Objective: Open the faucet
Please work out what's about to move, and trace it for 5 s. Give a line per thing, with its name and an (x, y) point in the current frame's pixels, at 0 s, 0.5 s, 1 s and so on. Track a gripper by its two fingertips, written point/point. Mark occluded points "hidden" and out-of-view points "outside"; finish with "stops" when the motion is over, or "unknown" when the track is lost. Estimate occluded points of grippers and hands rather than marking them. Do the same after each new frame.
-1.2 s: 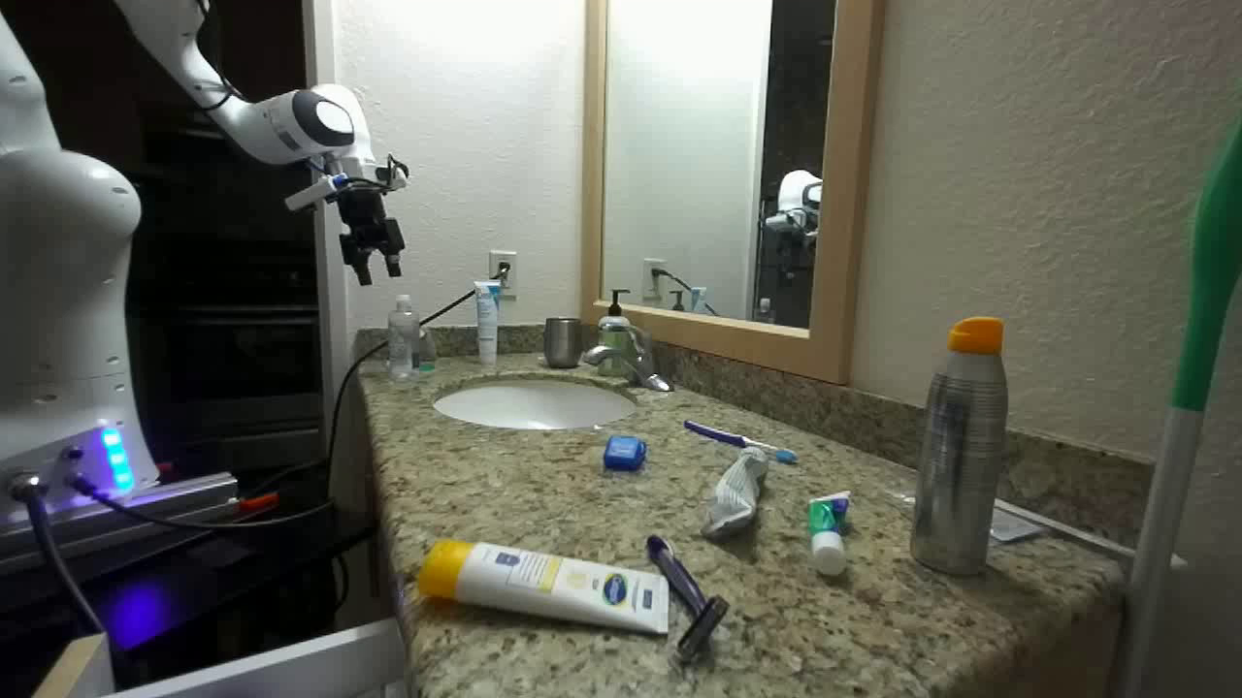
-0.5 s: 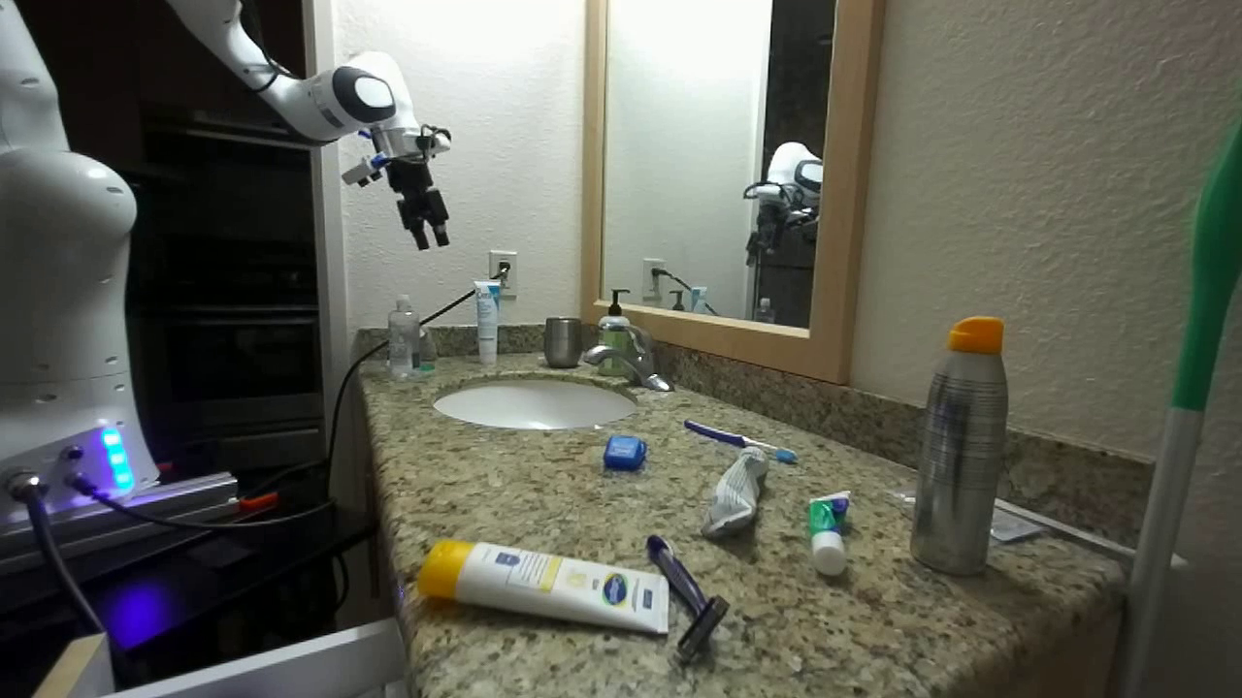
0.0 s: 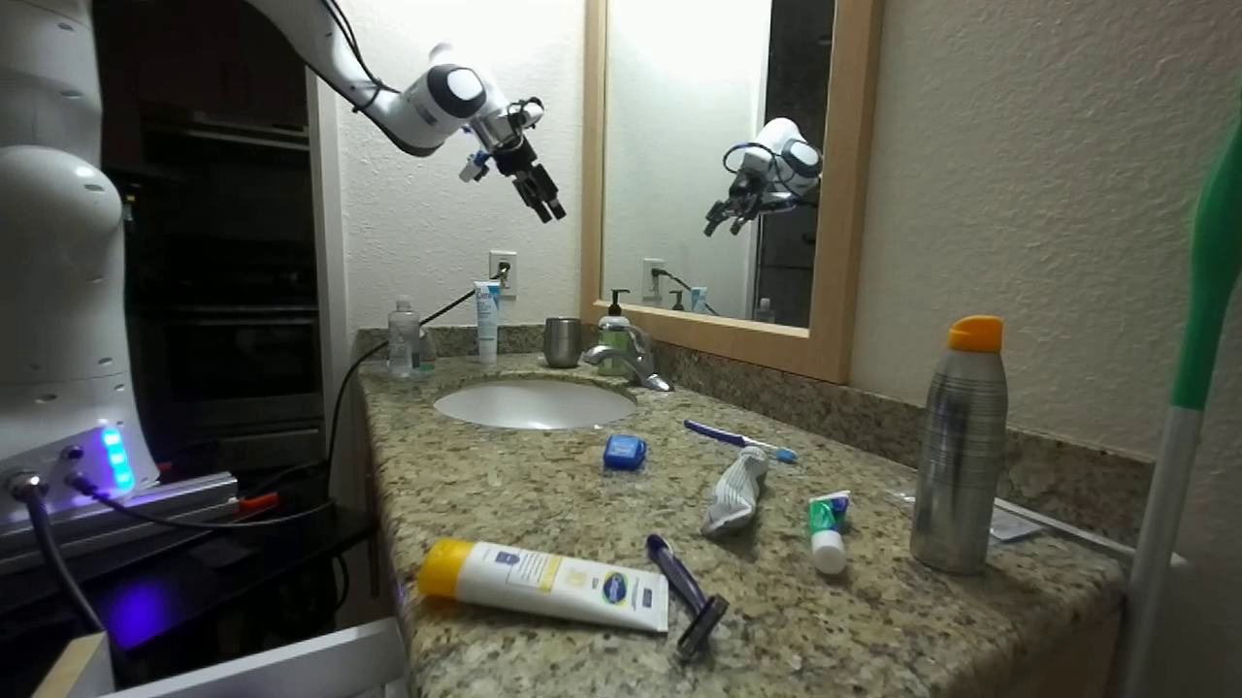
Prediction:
gripper: (563, 218)/(550, 222) (617, 263)/(608, 272) (611, 281)/(601, 290) (611, 288)/(600, 296) (619, 310)/(608, 318) (618, 321)/(607, 329) (616, 333)/(608, 339) (617, 334)/(614, 335) (616, 332)/(614, 333) (617, 331)/(615, 330) (625, 322)/(624, 319)

